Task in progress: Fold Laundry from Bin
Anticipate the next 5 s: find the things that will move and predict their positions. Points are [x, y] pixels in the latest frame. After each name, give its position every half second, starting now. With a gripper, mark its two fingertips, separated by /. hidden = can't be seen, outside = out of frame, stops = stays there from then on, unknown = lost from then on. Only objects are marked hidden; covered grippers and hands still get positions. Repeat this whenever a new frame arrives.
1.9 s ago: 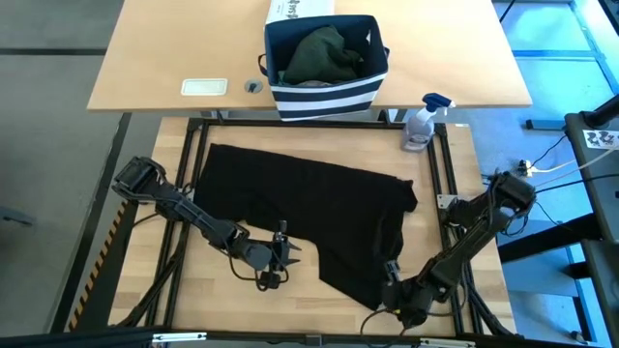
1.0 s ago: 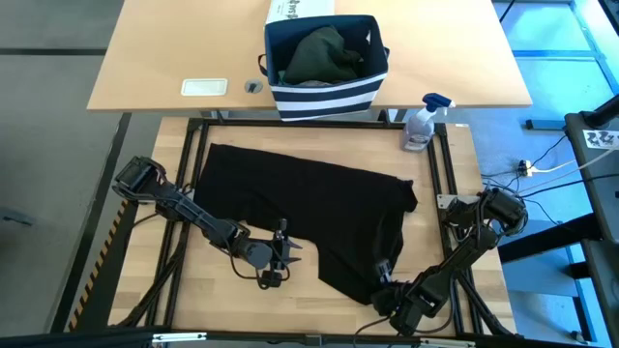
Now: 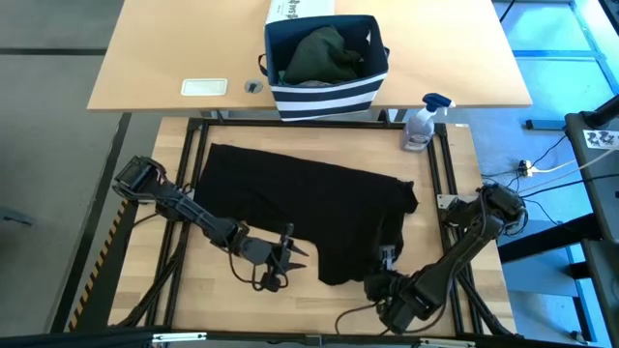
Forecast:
black t-shirt: [316, 207] [312, 203] [308, 199] stops
robot's left gripper: [307, 258]/[305, 267] [308, 257]/[305, 267] [308, 257]/[305, 268] [307, 257]/[304, 268] [307, 255]/[304, 265] [306, 243]/[304, 253] [299, 237]/[298, 247] stops
robot's right gripper: [365, 270]/[365, 269] [377, 233]/[377, 232] [381, 203]/[382, 203] [378, 203]/[380, 200] [386, 196]/[395, 185] [386, 230]/[391, 217] [381, 247]/[385, 234] [385, 258]/[386, 244] [385, 251]/[387, 231] [385, 252]/[387, 232] [386, 245]/[388, 226]

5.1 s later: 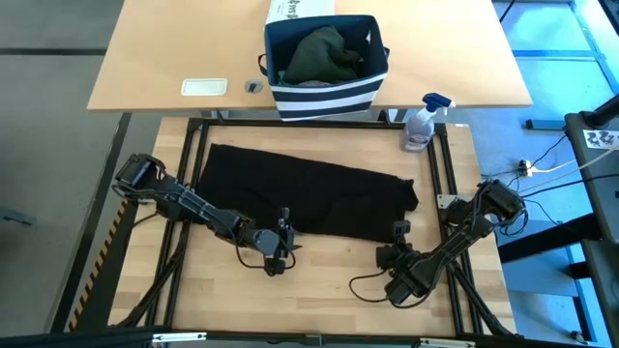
black t-shirt: [306, 196] [306, 196] [305, 197] [301, 198] [297, 199] [296, 200] stops
robot's left gripper: [303, 236]/[301, 246] [302, 236]/[301, 247] [306, 237]/[305, 247] [331, 235]/[330, 246] [343, 236]/[342, 251] [344, 230]/[345, 249] [343, 229]/[345, 248] [343, 230]/[346, 248] [342, 228]/[346, 246] [343, 233]/[345, 245] [343, 245]/[343, 245]
robot's right gripper: [385, 245]/[386, 226] [385, 245]/[386, 225] [386, 235]/[387, 226] [373, 232]/[373, 231] [364, 228]/[364, 228] [363, 229]/[363, 228] [355, 228]/[355, 227] [349, 229]/[349, 229] [351, 240]/[351, 239] [349, 242]/[349, 241] [367, 237]/[368, 231]

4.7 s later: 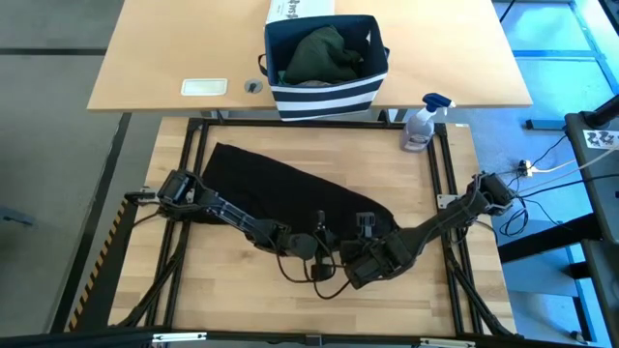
black t-shirt: [294, 204] [294, 204] [294, 205] [295, 205] [296, 206] [298, 206] [298, 207] [298, 207] [294, 207] [285, 207] [275, 210]
robot's left gripper: [344, 243]/[344, 244] [342, 245]/[342, 245] [340, 245]/[340, 246] [343, 245]/[343, 245] [351, 241]/[351, 241] [358, 232]/[358, 233] [355, 229]/[355, 230] [348, 231]/[348, 232] [337, 246]/[337, 247] [331, 264]/[331, 264] [310, 278]/[311, 279]
robot's right gripper: [350, 242]/[350, 240] [373, 243]/[375, 231] [388, 256]/[392, 238] [382, 255]/[387, 238] [373, 248]/[381, 232] [364, 245]/[374, 229] [370, 241]/[381, 227] [387, 240]/[387, 239] [398, 229]/[398, 229] [384, 215]/[384, 215] [350, 195]/[350, 195]

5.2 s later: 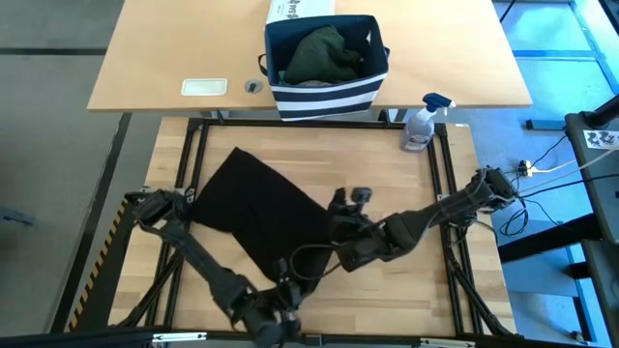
black t-shirt: [270, 216] [263, 226] stops
robot's left gripper: [310, 294]/[310, 294] [296, 315]/[296, 315] [297, 313]/[297, 314] [268, 288]/[268, 288] [241, 271]/[244, 273] [235, 265]/[242, 270] [258, 277]/[263, 284] [285, 284]/[288, 293] [285, 286]/[286, 294] [286, 294]/[284, 307] [285, 283]/[282, 303]
robot's right gripper: [332, 202]/[332, 202] [312, 213]/[312, 213] [294, 201]/[294, 201] [291, 194]/[291, 194] [281, 191]/[281, 191] [280, 192]/[279, 178] [314, 223]/[310, 210] [327, 252]/[322, 242] [329, 254]/[320, 241] stops

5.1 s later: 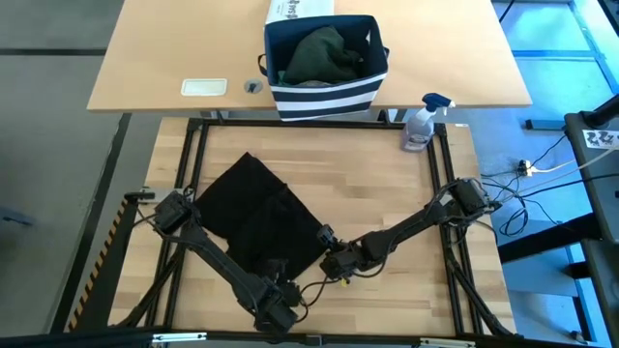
black t-shirt: [263, 223] [263, 222] [264, 221] [263, 220] [262, 218] [261, 215] [262, 213] [266, 214] [272, 216] [281, 237] [289, 245]
robot's left gripper: [280, 282]/[277, 303] [274, 280]/[275, 299] [277, 275]/[281, 295] [277, 280]/[283, 299] [282, 277]/[287, 297] [271, 273]/[275, 292] [272, 273]/[276, 292] [267, 267]/[271, 283] [275, 286]/[275, 288] [284, 309]/[284, 311] [292, 305]/[292, 307]
robot's right gripper: [325, 249]/[317, 238] [322, 242]/[321, 241] [323, 240]/[323, 240] [323, 237]/[322, 237] [322, 231]/[322, 231] [322, 230]/[322, 230] [322, 231]/[322, 231] [322, 231]/[322, 231] [341, 236]/[341, 236] [351, 244]/[351, 244] [347, 224]/[347, 224]

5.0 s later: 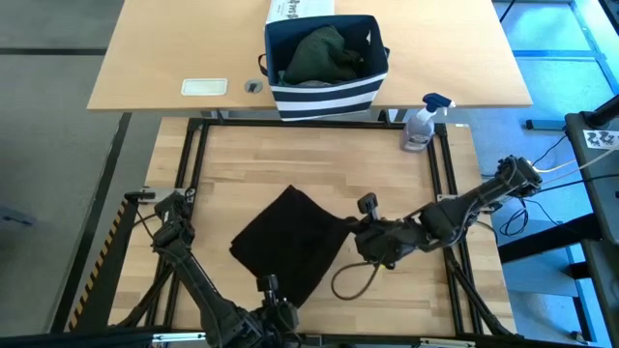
black t-shirt: [289, 245] [286, 238] [292, 239] [307, 240] [312, 240] [304, 241] stops
robot's left gripper: [292, 305]/[292, 307] [282, 292]/[282, 294] [301, 295]/[302, 297] [343, 306]/[344, 308] [310, 274]/[311, 276] [284, 266]/[285, 267] [264, 260]/[265, 261] [253, 259]/[262, 265] [250, 258]/[261, 267] [257, 248]/[269, 259] [273, 242]/[284, 253]
robot's right gripper: [347, 224]/[347, 224] [329, 200]/[329, 200] [343, 212]/[343, 212] [370, 221]/[370, 221] [352, 204]/[352, 204] [326, 195]/[326, 195] [309, 193]/[309, 193] [305, 193]/[304, 189] [308, 190]/[306, 174] [313, 194]/[311, 178] [306, 197]/[304, 188]

